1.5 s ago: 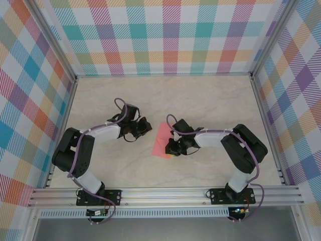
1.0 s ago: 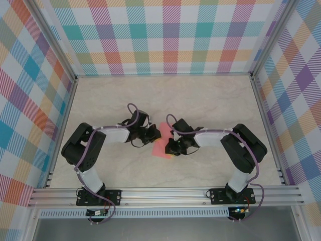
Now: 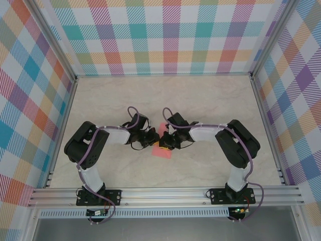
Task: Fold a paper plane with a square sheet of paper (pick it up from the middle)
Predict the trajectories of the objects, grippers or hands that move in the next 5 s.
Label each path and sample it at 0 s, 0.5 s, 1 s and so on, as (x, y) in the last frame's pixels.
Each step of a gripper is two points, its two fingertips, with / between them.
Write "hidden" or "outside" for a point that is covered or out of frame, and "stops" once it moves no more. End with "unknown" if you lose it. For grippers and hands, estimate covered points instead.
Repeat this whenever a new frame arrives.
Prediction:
pink folded paper: (165, 140) (165, 140) (165, 140) (165, 140) (165, 140) (164, 140) (164, 140) (163, 140) (174, 135) (186, 131) (196, 130)
robot's left gripper: (160, 141)/(160, 141) (160, 141)/(160, 141) (160, 141)/(160, 141) (159, 141)/(159, 141) (159, 141)/(159, 141) (159, 141)/(159, 141) (159, 141)/(159, 141) (158, 141)/(159, 141) (156, 140)/(157, 139) (140, 135)/(145, 132) (127, 137)/(132, 133)
robot's right gripper: (159, 147)/(161, 148) (161, 151)/(163, 151) (168, 159)/(170, 160) (169, 143)/(175, 145) (168, 143)/(173, 145) (168, 142)/(172, 145) (166, 141)/(171, 144) (165, 141)/(169, 143) (165, 141)/(166, 142) (170, 130)/(171, 131) (194, 125)/(196, 124)

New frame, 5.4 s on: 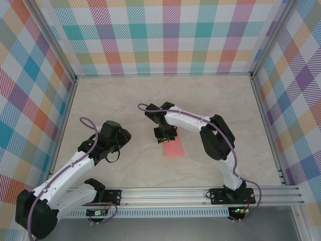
robot's left gripper: (121, 141)/(127, 135) (132, 140)/(138, 136) (146, 136)/(151, 132) (158, 133)/(162, 131) (161, 135)/(164, 133) stops
robot's right gripper: (163, 142)/(169, 140) (170, 143)/(174, 144) (166, 150)/(169, 151) (171, 145)/(175, 146) (177, 150)/(182, 153) (174, 151)/(179, 153) (174, 148)/(180, 151) (173, 143)/(178, 146) (172, 143)/(178, 146) (173, 145)/(178, 149) (173, 146)/(177, 150)

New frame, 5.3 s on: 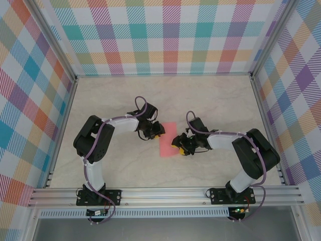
robot's left gripper: (160, 136)/(164, 134) (160, 136)/(164, 134) (157, 131)/(164, 129) (161, 142)/(170, 143) (167, 154)/(177, 160) (168, 151)/(177, 157) (168, 150)/(171, 152) (167, 150)/(173, 154) (168, 150)/(174, 155) (170, 150)/(170, 150) (165, 149)/(165, 149)
robot's right gripper: (172, 146)/(176, 150) (173, 140)/(176, 143) (173, 141)/(174, 142) (172, 140)/(174, 142) (171, 139)/(173, 141) (171, 139)/(173, 141) (171, 139)/(173, 141) (171, 139)/(173, 140) (171, 138)/(173, 140) (171, 139)/(173, 141) (175, 137)/(179, 140)

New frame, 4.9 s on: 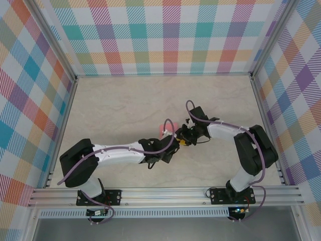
robot's right gripper: (174, 139)/(178, 141) (174, 134)/(178, 137) (172, 135)/(178, 139) (168, 139)/(173, 142) (168, 139)/(173, 142) (168, 139)/(172, 142) (168, 139)/(172, 142) (169, 139)/(173, 142) (174, 135)/(177, 137) (169, 132)/(171, 133) (171, 135)/(173, 136)

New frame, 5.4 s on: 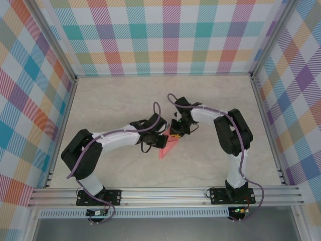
robot's right gripper: (172, 135)/(174, 136) (169, 134)/(171, 135) (167, 128)/(169, 128) (168, 130)/(170, 131) (168, 130)/(171, 131) (168, 130)/(170, 131) (168, 130)/(170, 131) (168, 130)/(171, 131) (168, 130)/(171, 131) (168, 130)/(171, 130) (170, 130)/(172, 130)

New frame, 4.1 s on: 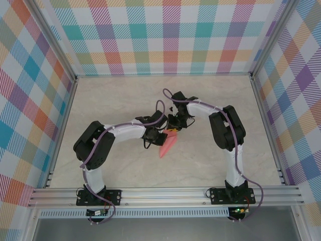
robot's right gripper: (168, 130)/(171, 131) (168, 130)/(170, 130) (170, 130)/(172, 130) (171, 130)/(172, 131) (170, 130)/(172, 131) (172, 128)/(175, 129) (175, 144)/(175, 144) (161, 153)/(161, 153) (161, 153)/(161, 153) stops

